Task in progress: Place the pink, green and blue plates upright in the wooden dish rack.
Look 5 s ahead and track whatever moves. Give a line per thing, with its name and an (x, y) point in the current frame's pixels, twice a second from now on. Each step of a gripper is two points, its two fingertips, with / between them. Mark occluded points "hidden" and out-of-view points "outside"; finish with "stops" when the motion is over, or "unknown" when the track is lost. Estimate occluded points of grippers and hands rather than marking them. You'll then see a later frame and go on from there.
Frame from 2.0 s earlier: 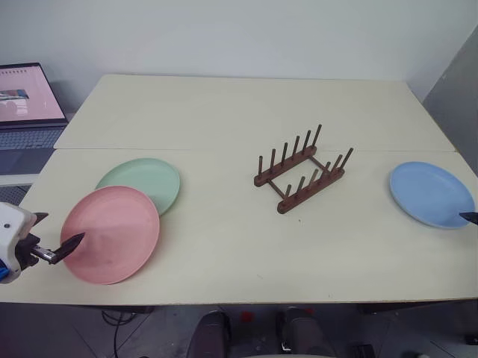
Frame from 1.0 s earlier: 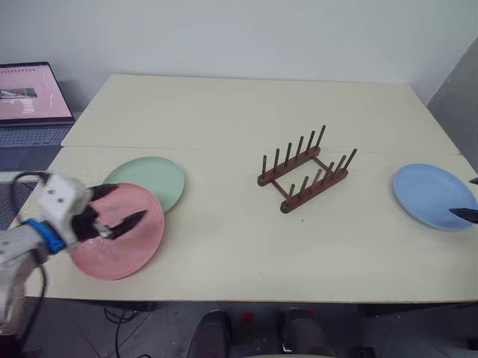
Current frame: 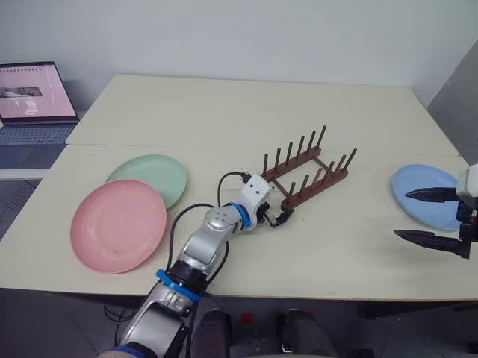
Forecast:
wooden dish rack: (305, 174) (308, 173) (312, 189) (338, 200) (336, 199) (334, 198) (333, 193) (330, 184) stops
left gripper: (272, 198)/(294, 210) (285, 198)/(295, 207) (280, 210)/(288, 220) (298, 213)/(302, 226) (296, 217)/(301, 227) (294, 222)/(298, 228) (297, 216)/(301, 221) (296, 205)/(300, 209) (213, 172)/(226, 190) (84, 199)/(90, 198) (92, 227)/(97, 219)
right gripper: (406, 195)/(394, 231) (388, 188)/(376, 225) (403, 204)/(388, 239) (414, 224)/(397, 260) (395, 227)/(384, 252) (374, 231)/(370, 241) (359, 225)/(358, 228) (358, 212)/(357, 215) (347, 199)/(343, 225) (302, 182)/(304, 224) (299, 177)/(302, 220)

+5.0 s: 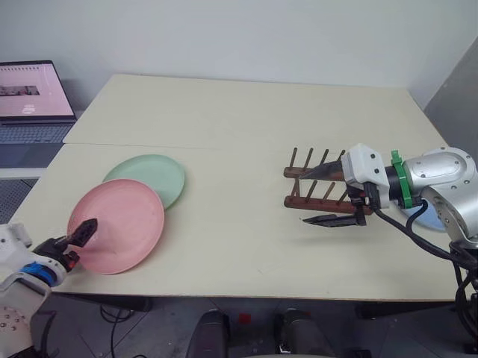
pink plate: (116, 227) (123, 222) (182, 154) (233, 126) (242, 119) (281, 99) (354, 90) (408, 124) (400, 141) (385, 164) (384, 163)
left gripper: (92, 227)/(97, 219) (86, 227)/(88, 222) (139, 158)/(141, 153) (192, 127)/(194, 123) (201, 119)/(203, 115) (209, 124)/(218, 129) (240, 142)/(252, 166) (288, 165)/(293, 196) (294, 170)/(297, 203) (293, 175)/(294, 208) (207, 172)/(212, 192)
right gripper: (299, 177)/(302, 220) (293, 179)/(299, 224) (278, 157)/(279, 204) (259, 133)/(262, 172) (253, 149)/(255, 160) (287, 131)/(285, 138) (355, 112)/(350, 118) (409, 128)/(412, 131) (404, 140)/(406, 144) (391, 140)/(394, 143) (368, 127)/(365, 149)

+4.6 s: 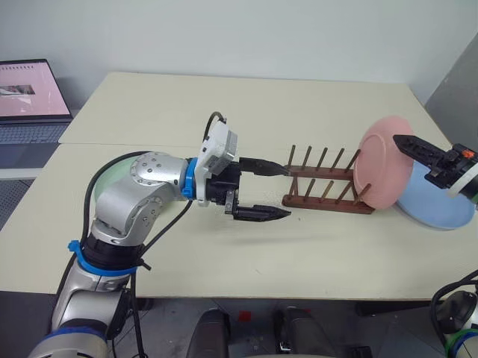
green plate: (140, 184) (140, 184) (143, 183) (156, 178) (169, 172) (195, 151) (224, 127) (247, 106) (256, 81) (270, 66) (307, 95)
left gripper: (290, 172)/(291, 213) (187, 172)/(192, 187) (108, 174)/(116, 168) (127, 184)/(130, 179) (145, 195)/(145, 191) (165, 171)/(165, 167) (192, 148)/(192, 144) (214, 129)/(214, 125) (211, 136)/(222, 149) (213, 142)/(232, 170) (235, 150)/(248, 183)
right gripper: (393, 136)/(399, 142) (361, 124)/(356, 151) (333, 118)/(320, 161) (316, 132)/(308, 178) (300, 147)/(297, 194) (282, 149)/(282, 182) (262, 149)/(263, 166) (246, 148)/(248, 152) (254, 122)/(251, 128) (268, 104)/(263, 110) (309, 111)/(307, 116)

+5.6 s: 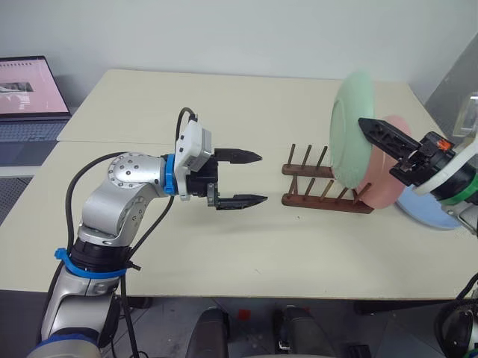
green plate: (352, 130) (353, 141) (354, 151) (354, 160) (350, 159) stops
blue plate: (433, 196) (433, 196) (433, 196) (433, 196) (433, 196) (435, 193) (439, 188) (453, 165) (431, 59) (356, 35) (326, 86)
left gripper: (262, 158)/(268, 198) (266, 159)/(271, 199) (270, 160)/(275, 201) (273, 161)/(278, 203) (296, 176)/(293, 226) (312, 187)/(304, 242) (312, 187)/(304, 243) (300, 180)/(296, 232) (257, 160)/(263, 204) (232, 158)/(241, 196) (238, 163)/(245, 202)
right gripper: (358, 119)/(360, 123) (382, 113)/(374, 120) (413, 103)/(393, 114) (444, 92)/(411, 107) (436, 168)/(415, 180) (422, 211)/(413, 220) (420, 203)/(417, 212) (433, 180)/(429, 187) (427, 72)/(425, 75) (360, 33)/(360, 35) (331, 95)/(333, 99)

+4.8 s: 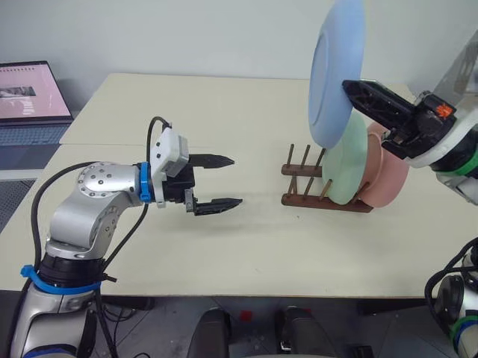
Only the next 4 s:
green plate: (347, 158) (347, 158) (347, 158) (351, 159) (359, 160) (363, 160) (363, 160) (361, 160) (355, 159)
blue plate: (337, 72) (309, 108) (309, 126) (311, 136) (309, 148) (308, 154) stops
left gripper: (235, 162)/(243, 200) (243, 166)/(250, 205) (244, 166)/(251, 206) (245, 166)/(252, 205) (245, 166)/(253, 206) (247, 166)/(255, 206) (251, 167)/(259, 207) stops
right gripper: (342, 82)/(344, 86) (313, 115)/(316, 118) (312, 129)/(314, 132) (338, 130)/(335, 138) (377, 127)/(366, 144) (403, 140)/(395, 152) (399, 149)/(397, 153) (399, 149)/(398, 152) (385, 149)/(383, 154)

